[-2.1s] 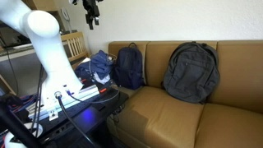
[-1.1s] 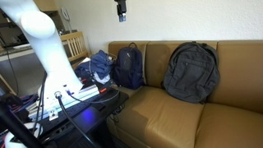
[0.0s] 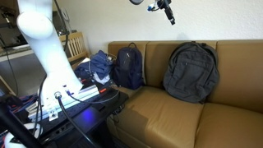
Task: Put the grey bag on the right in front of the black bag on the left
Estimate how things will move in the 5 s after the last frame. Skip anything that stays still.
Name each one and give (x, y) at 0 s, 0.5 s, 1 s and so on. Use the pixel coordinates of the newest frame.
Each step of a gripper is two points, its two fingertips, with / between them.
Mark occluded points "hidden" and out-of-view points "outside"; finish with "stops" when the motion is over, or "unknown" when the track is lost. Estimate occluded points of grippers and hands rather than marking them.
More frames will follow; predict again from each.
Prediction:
grey backpack: (191, 72) (191, 72) (191, 72) (191, 72) (191, 72) (191, 73) (188, 64) (183, 50) (179, 36) (167, 35) (159, 44)
gripper: (174, 24)/(174, 21) (180, 25)/(180, 22) (184, 38)/(186, 33) (186, 44)/(189, 38) (187, 48)/(191, 44) (188, 52)/(191, 50) (189, 49)/(190, 48) (188, 26)/(189, 26) (185, 2)/(185, 3) (169, 8)/(169, 9) (167, 15)/(167, 17)

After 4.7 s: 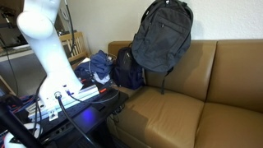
grey backpack: (162, 36) (155, 50) (137, 62) (135, 64) (132, 66) (130, 67) (128, 68) (126, 68) (116, 69) (119, 68) (124, 72)
gripper: (169, 9)/(169, 10) (161, 25)/(161, 26) (143, 40)/(142, 41) (133, 42)/(132, 43) (133, 44)/(132, 45) (129, 47)/(128, 48) (131, 43)/(131, 44) (128, 46)/(127, 47) (114, 48)/(113, 49) (120, 47)/(120, 47) (123, 52)/(123, 53)

